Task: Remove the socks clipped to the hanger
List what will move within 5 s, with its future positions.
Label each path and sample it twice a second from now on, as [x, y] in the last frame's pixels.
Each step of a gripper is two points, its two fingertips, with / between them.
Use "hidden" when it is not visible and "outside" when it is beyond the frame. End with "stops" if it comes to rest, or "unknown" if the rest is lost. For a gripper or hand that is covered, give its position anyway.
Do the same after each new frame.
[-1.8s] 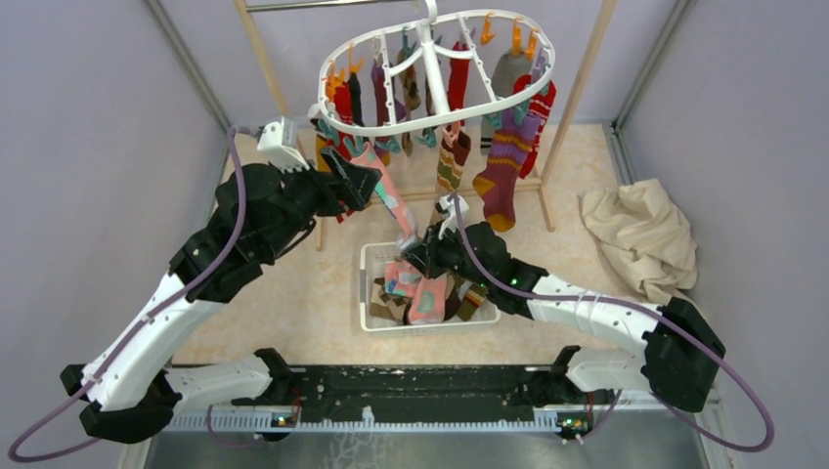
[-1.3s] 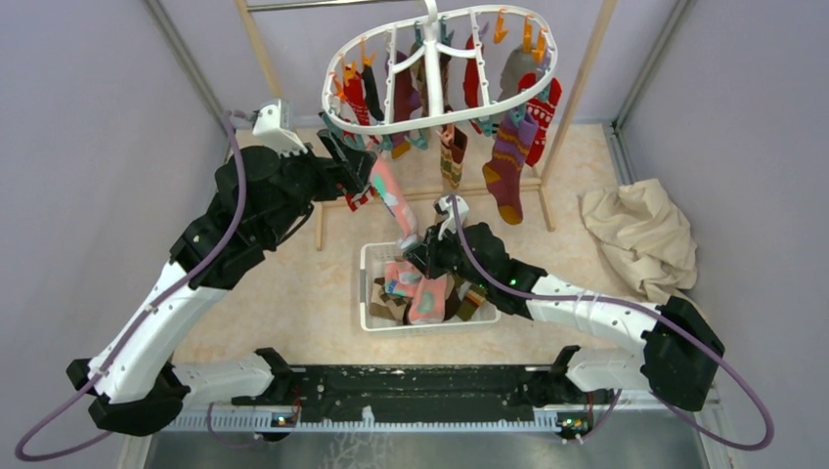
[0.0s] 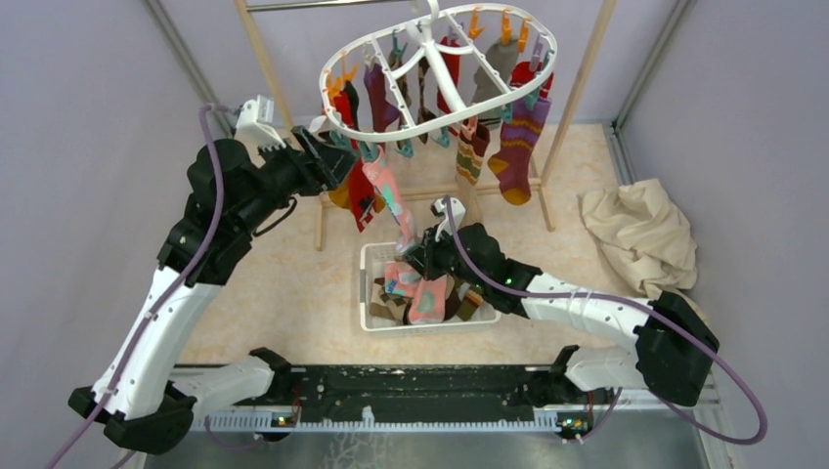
pink patterned sock: [391, 200] [392, 200] [392, 201] [393, 201] [393, 201] [392, 201] [392, 201] [403, 205] [411, 235] [414, 261] [411, 261]
robot's left gripper: [336, 157]/[359, 153] [361, 162]/[386, 159] [355, 150]/[378, 148] [355, 149]/[376, 148] [356, 143]/[378, 142] [360, 143]/[373, 142] [368, 142]/[368, 142] [367, 141]/[367, 141] [364, 141]/[369, 141] [352, 151]/[375, 150] [345, 162]/[372, 160]
robot's right gripper: [405, 255]/[406, 255] [405, 255]/[406, 255] [405, 255]/[405, 255] [404, 255]/[405, 255] [405, 257]/[405, 257] [404, 258]/[405, 257] [405, 259]/[406, 259] [423, 262]/[424, 262] [440, 290]/[441, 289] [440, 297]/[440, 296] [435, 290]/[436, 290]

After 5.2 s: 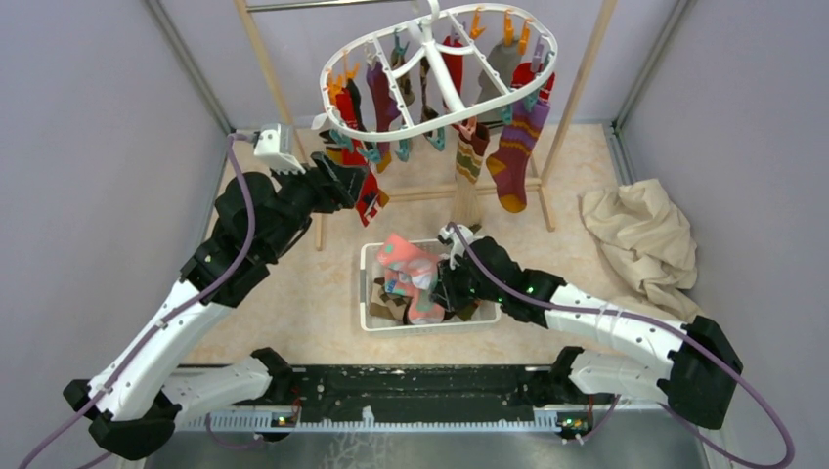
pink patterned sock: [411, 262] [412, 270] [414, 276] [411, 280] [413, 278] [416, 276] [419, 275] stops
mustard yellow sock: [341, 166] [334, 164] [331, 160] [336, 155] [341, 153] [346, 150] [351, 148] [354, 145] [359, 140] [360, 138] [356, 144]
tan striped sock: [468, 179] [458, 180] [450, 179] [442, 182] [433, 183] [425, 184] [416, 185] [405, 185] [399, 182] [402, 181] [447, 179]
robot's left gripper: [337, 169]/[366, 168] [317, 184]/[348, 184] [304, 207]/[340, 205] [306, 216]/[342, 213] [305, 216]/[341, 213] [308, 215]/[346, 211] [306, 200]/[345, 195] [299, 201]/[338, 196] stops
robot's right gripper: [430, 296]/[435, 293] [433, 286]/[451, 276] [403, 273]/[421, 265] [395, 284]/[412, 277] [402, 274]/[421, 264] [428, 301]/[446, 292] [426, 286]/[446, 276] [410, 218]/[435, 207] [382, 196]/[409, 186] [392, 166]/[394, 166] [454, 163]/[455, 163]

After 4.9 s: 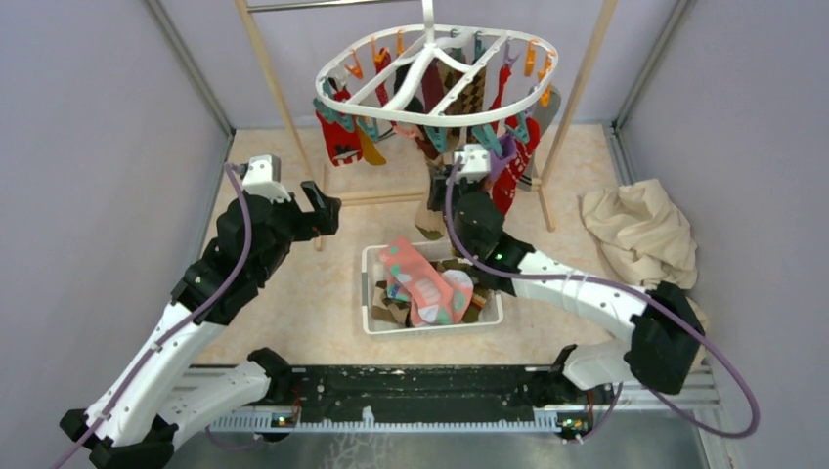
mustard yellow sock: [363, 135] [338, 167] [383, 189] [416, 202] [427, 201] [451, 197] [445, 196] [437, 193] [395, 186] [384, 184] [379, 176]
white oval clip hanger: [437, 75] [451, 73] [448, 70] [446, 66] [438, 64] [440, 50] [444, 48] [452, 53] [450, 57] stops
tan striped sock: [431, 183] [488, 171] [522, 157] [534, 138] [527, 132] [523, 116] [522, 130] [520, 122] [517, 137] [506, 147] [504, 152]
robot's left gripper: [298, 204]/[337, 200] [298, 204]/[337, 200] [303, 204]/[341, 202] [336, 225]/[368, 226] [349, 226]/[380, 228] [351, 224]/[381, 226] [358, 217]/[390, 220] [377, 203]/[409, 210] [379, 199]/[411, 207] [380, 194]/[398, 199] [386, 193]/[388, 193]
robot's right gripper: [434, 165]/[434, 165] [495, 153]/[496, 153] [526, 140]/[527, 141] [537, 121]/[538, 121] [530, 116]/[530, 116] [523, 101]/[523, 101] [518, 121]/[525, 123] [519, 136]/[544, 143] [468, 191]/[491, 187] [442, 218]/[465, 210] [437, 221]/[460, 213]

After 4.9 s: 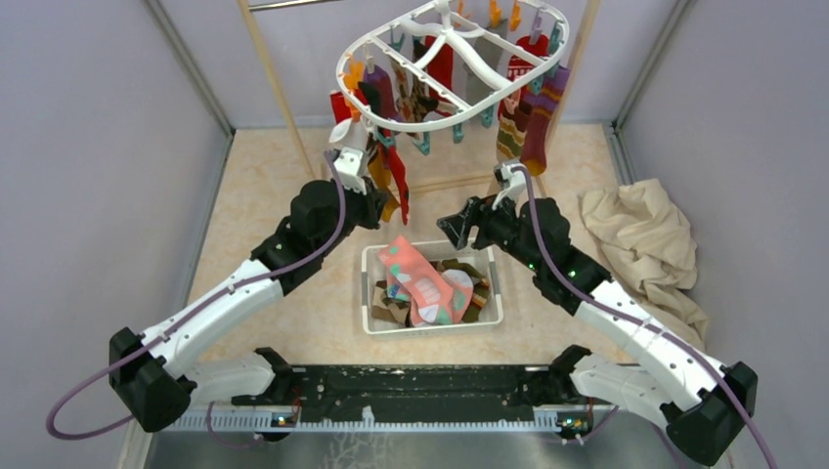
mustard yellow sock: [381, 176] [370, 172] [361, 165] [351, 159] [345, 155] [342, 155] [339, 163] [350, 174] [368, 190] [404, 199] [411, 201]
tan striped sock: [505, 152] [499, 153] [496, 156] [485, 159] [480, 160] [468, 163] [471, 163] [479, 162] [487, 160] [509, 149] [515, 137]
robot's left gripper: [386, 193]/[388, 193] [365, 187]/[388, 194] [326, 194]/[357, 196] [335, 185]/[365, 190] [335, 169]/[355, 171] [360, 158]/[360, 158] [342, 166]/[342, 166] [339, 180]/[339, 180] [376, 199]/[376, 199] [418, 207]/[418, 207] [416, 215]/[416, 215]
robot's right gripper: [439, 219]/[462, 211] [420, 228]/[444, 217] [419, 229]/[443, 218] [419, 229]/[443, 219] [421, 229]/[445, 218] [424, 231]/[448, 220] [418, 239]/[440, 227] [403, 251]/[425, 237] [392, 255]/[414, 240] [400, 245]/[425, 228] [404, 247]/[430, 230]

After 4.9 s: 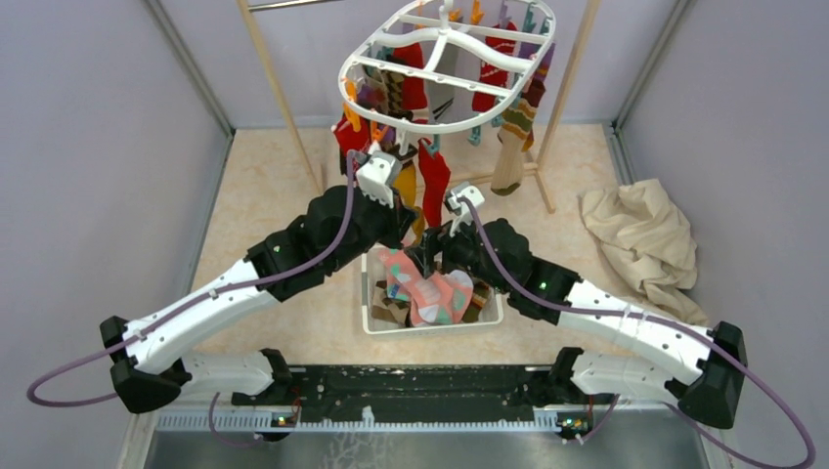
mustard yellow sock: [409, 201] [418, 205] [426, 209] [430, 216] stops
tan striped sock: [516, 139] [513, 127] [510, 115] [516, 117] [519, 124] stops
robot's left gripper: [417, 212]/[417, 212] [415, 221]/[415, 221] [415, 223]/[415, 223] [415, 203]/[434, 211] [421, 163]/[444, 170] [412, 156]/[435, 162] [410, 164]/[432, 168] [414, 152]/[436, 154] [425, 153]/[446, 155] [426, 151]/[449, 153] [432, 146]/[456, 147]
robot's right gripper: [406, 247]/[432, 230] [409, 231]/[413, 229] [416, 235]/[417, 235] [427, 243]/[428, 242] [435, 247]/[435, 247] stops

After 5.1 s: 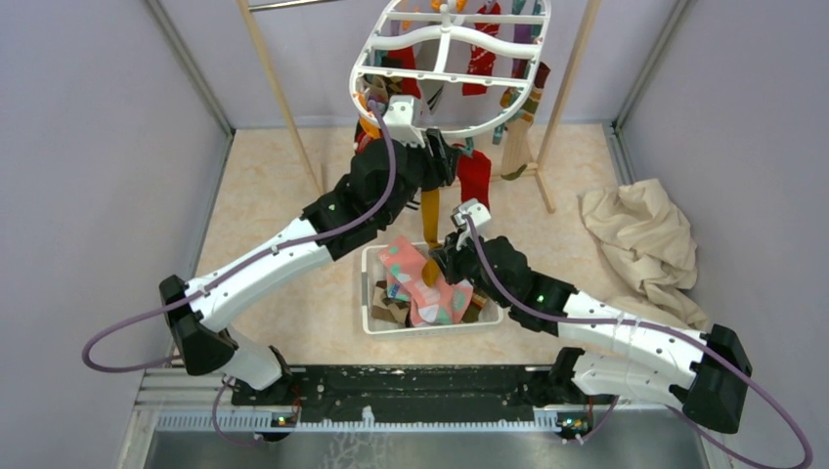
mustard yellow sock: [430, 219] [430, 219] [430, 219] [430, 225] [439, 257] [446, 286] [442, 293] stops
tan striped sock: [519, 123] [516, 126] [517, 123] [518, 126] [520, 125] [521, 125] [518, 131] [517, 135] [515, 137] [513, 143] [510, 150]
robot's left gripper: [435, 147]/[459, 148] [431, 146]/[453, 147] [435, 146]/[447, 146] [435, 145]/[446, 146] [433, 144]/[444, 144] [421, 150]/[444, 152] [400, 167]/[433, 171] [374, 189]/[413, 196] [362, 206]/[398, 217] [344, 237]/[380, 245] [334, 254]/[368, 257]
robot's right gripper: [431, 249]/[432, 249] [431, 249]/[431, 249] [431, 249]/[431, 249] [433, 253]/[433, 253] [443, 267]/[444, 267] [451, 282]/[451, 282] [442, 294]/[445, 293] [439, 296]/[452, 292] [431, 283]/[462, 271] [434, 294]/[469, 281] [446, 309]/[480, 299]

